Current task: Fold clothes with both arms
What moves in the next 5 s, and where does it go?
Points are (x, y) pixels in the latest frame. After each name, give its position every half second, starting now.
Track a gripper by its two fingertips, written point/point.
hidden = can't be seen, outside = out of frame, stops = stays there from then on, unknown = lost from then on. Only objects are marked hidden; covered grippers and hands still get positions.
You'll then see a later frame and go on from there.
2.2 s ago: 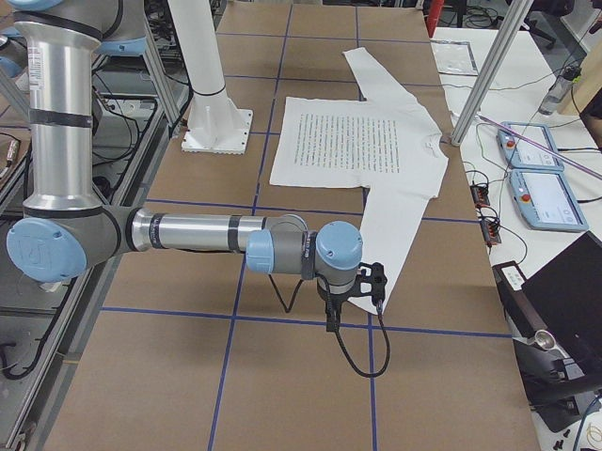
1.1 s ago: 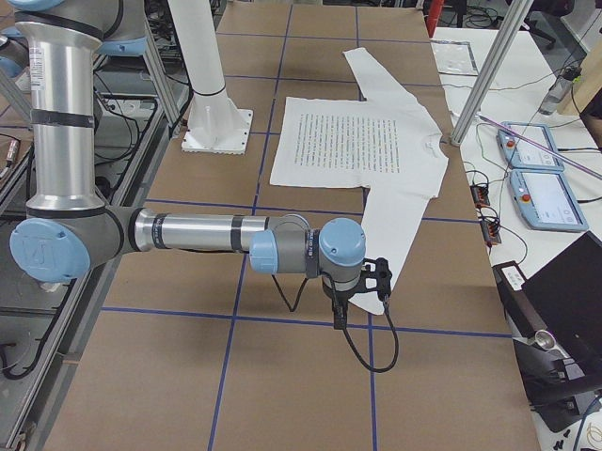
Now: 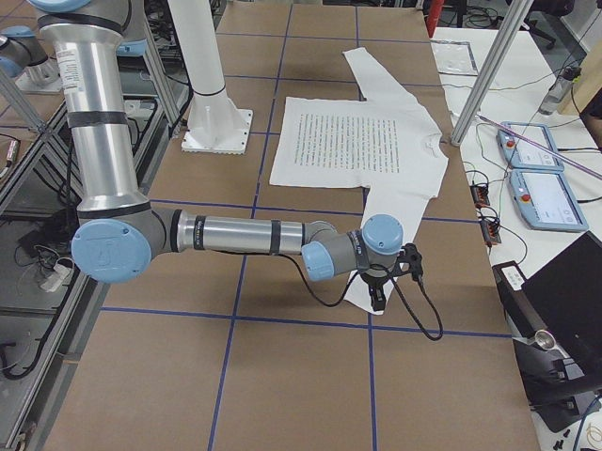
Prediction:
robot's right gripper: (368, 274)/(375, 304) (366, 275)/(371, 303) (367, 282)/(372, 309) (368, 286)/(373, 313) (367, 290)/(371, 317) (366, 293)/(370, 320) (366, 294)/(370, 320) (370, 302)/(370, 306) (376, 288)/(376, 288) (388, 233)/(388, 233) (400, 152)/(400, 152)

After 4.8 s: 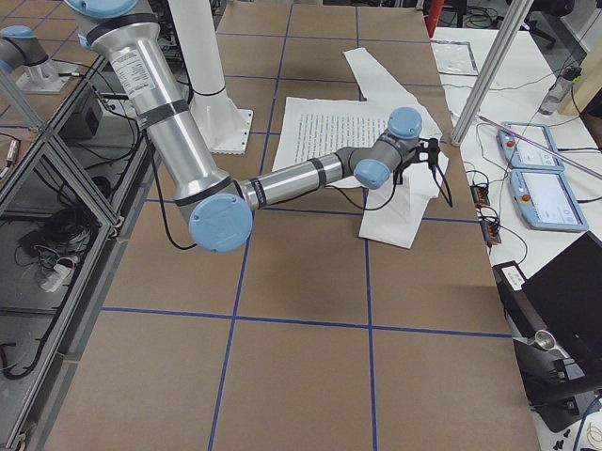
robot's left gripper: outside/(359, 2) outside/(359, 2) outside/(359, 2) outside/(359, 3) outside/(360, 3) outside/(360, 3) outside/(361, 3) (368, 4)/(366, 11) (365, 24)/(366, 31) (358, 39)/(360, 47) (356, 43)/(358, 52)
robot's right gripper: (396, 180)/(396, 181) (405, 105)/(405, 106) (396, 64)/(396, 64) (389, 89)/(389, 89) (385, 94)/(385, 94) (386, 91)/(386, 92) (384, 77)/(382, 93) (382, 94)/(377, 111) (388, 110)/(384, 125) (394, 133)/(393, 150) (395, 148)/(395, 167)

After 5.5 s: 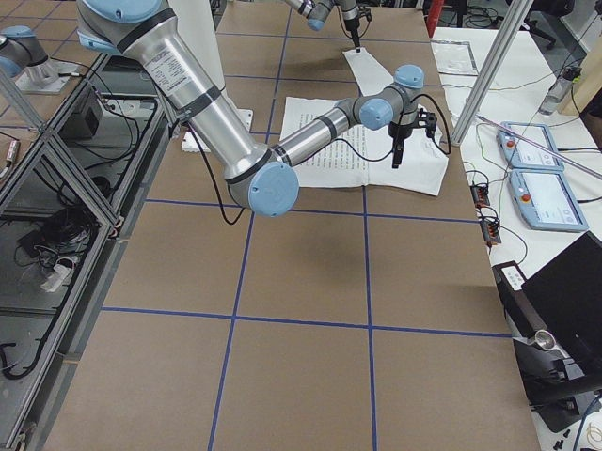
robot's left gripper: (356, 46)/(358, 53) (357, 48)/(358, 54) (357, 50)/(358, 53) (357, 50)/(358, 52) (357, 51)/(358, 52) (358, 51)/(358, 52) (359, 52)/(359, 52) (363, 57)/(363, 57) (377, 66)/(377, 66) (388, 78)/(388, 78) (395, 88)/(396, 88)
robot's right gripper: (395, 149)/(395, 168) (395, 150)/(394, 168) (395, 150)/(394, 168) (395, 150)/(394, 169) (395, 150)/(394, 169) (395, 150)/(395, 169) (394, 151)/(394, 170) (393, 161)/(392, 181) (386, 184)/(386, 205) (372, 215)/(373, 237) (365, 228)/(366, 251)

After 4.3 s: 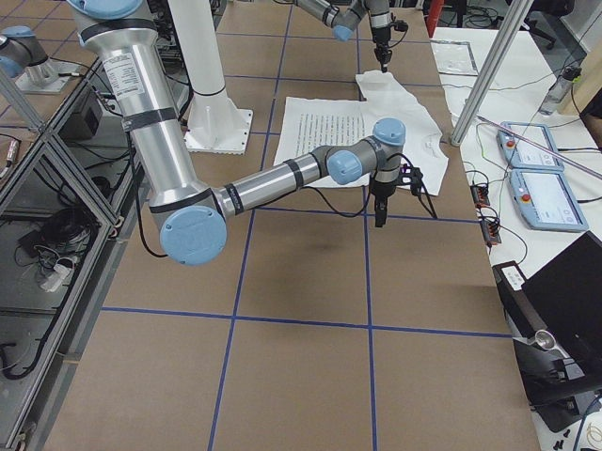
robot's left gripper: (383, 73)/(383, 73) (395, 82)/(395, 82) (389, 98)/(390, 98) (384, 118)/(385, 118) (371, 138)/(371, 138) (364, 148)/(369, 149) (368, 137)/(376, 139) (361, 110)/(365, 113) (347, 86)/(347, 90) (343, 81)/(341, 86) (342, 79)/(340, 85)
robot's right gripper: (379, 202)/(380, 223) (368, 223)/(368, 246) (365, 230)/(365, 253) (365, 231)/(365, 254) (366, 232)/(365, 255) (367, 229)/(367, 251) (369, 216)/(369, 239) (344, 192)/(341, 214) (307, 177)/(300, 196) (277, 168)/(272, 184) (275, 169)/(272, 185)

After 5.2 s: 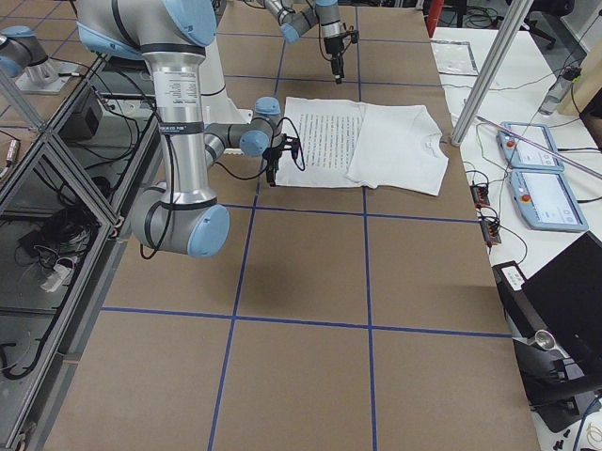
robot's left gripper: (342, 79)/(339, 85) (342, 80)/(339, 85) (342, 80)/(339, 85) (342, 80)/(340, 85) (342, 80)/(339, 86) (337, 81)/(335, 87) (311, 89)/(312, 96) (295, 97)/(296, 106) stops
robot's right gripper: (276, 171)/(273, 186) (276, 174)/(273, 187) (275, 177)/(273, 188) (274, 181)/(274, 184) (275, 180)/(275, 181) (281, 168)/(281, 169) (292, 159)/(292, 160) (295, 157)/(295, 158) stops

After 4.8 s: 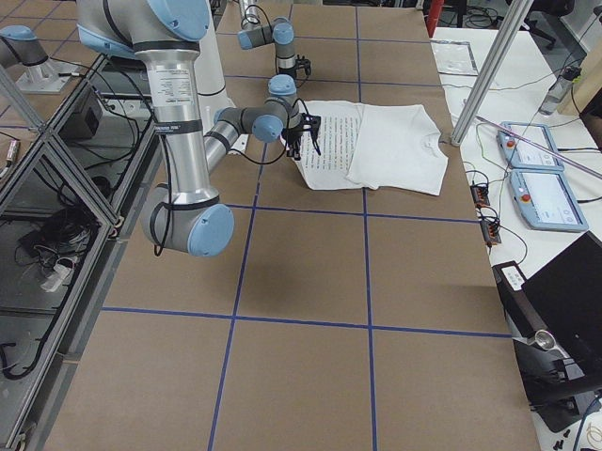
white printed long-sleeve shirt: (365, 146) (365, 146) (365, 146) (365, 145) (365, 145) (354, 143) (342, 141) (332, 139) (337, 140) (343, 141) (348, 142)
robot's left gripper: (291, 99)/(292, 107) (290, 100)/(291, 106) (289, 100)/(290, 106) (289, 103)/(289, 105) (288, 100)/(288, 101) (286, 91)/(286, 91) (275, 82)/(275, 83) (252, 74)/(252, 74) (259, 76)/(259, 77) (295, 76)/(295, 77) (319, 78)/(319, 78)
robot's right gripper: (298, 159)/(298, 160) (299, 159)/(299, 159) (300, 158)/(300, 159) (300, 158)/(300, 159) (301, 158)/(301, 158) (298, 150)/(298, 151) (275, 145)/(274, 146) (253, 134)/(252, 135) (272, 135)/(271, 136) (308, 145)/(307, 146) (333, 151)/(333, 152)

